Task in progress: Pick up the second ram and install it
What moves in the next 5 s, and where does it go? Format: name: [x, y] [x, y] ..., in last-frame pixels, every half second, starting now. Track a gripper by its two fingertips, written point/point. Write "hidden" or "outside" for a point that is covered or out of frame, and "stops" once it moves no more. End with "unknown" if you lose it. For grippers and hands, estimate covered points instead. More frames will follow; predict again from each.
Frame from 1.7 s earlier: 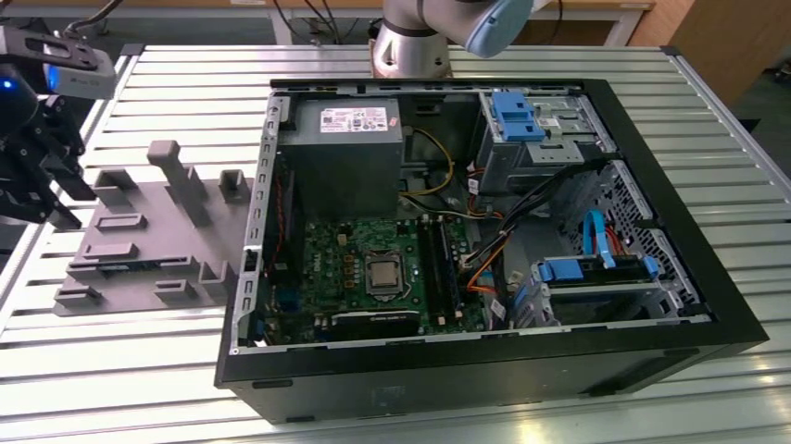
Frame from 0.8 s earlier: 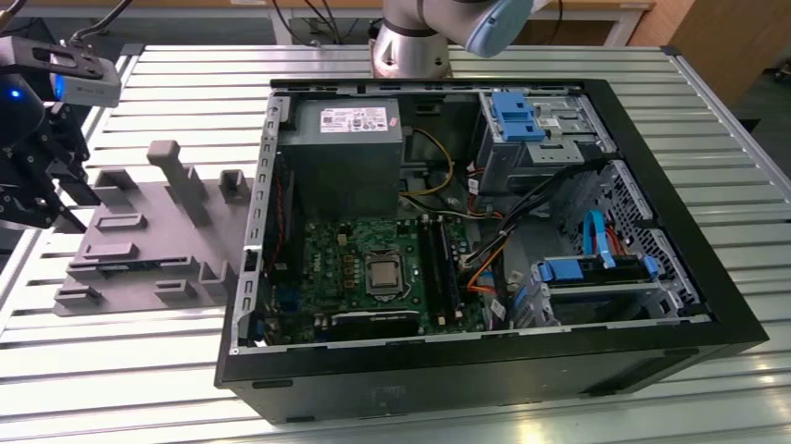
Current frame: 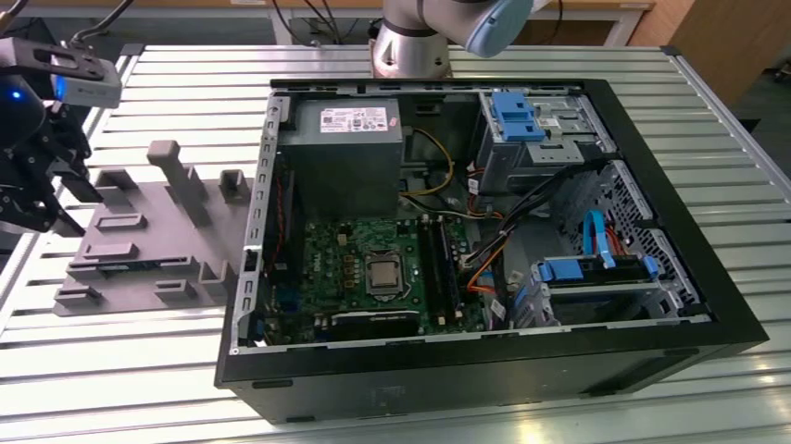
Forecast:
gripper: [96, 217]/[82, 245] [100, 218]/[85, 250] [104, 223]/[90, 255] [108, 228]/[94, 259] [110, 230]/[97, 261] [111, 231]/[98, 262] [115, 235]/[102, 266] [119, 239]/[106, 270] [122, 243]/[109, 273] [125, 249]/[112, 279] [127, 255]/[117, 279]

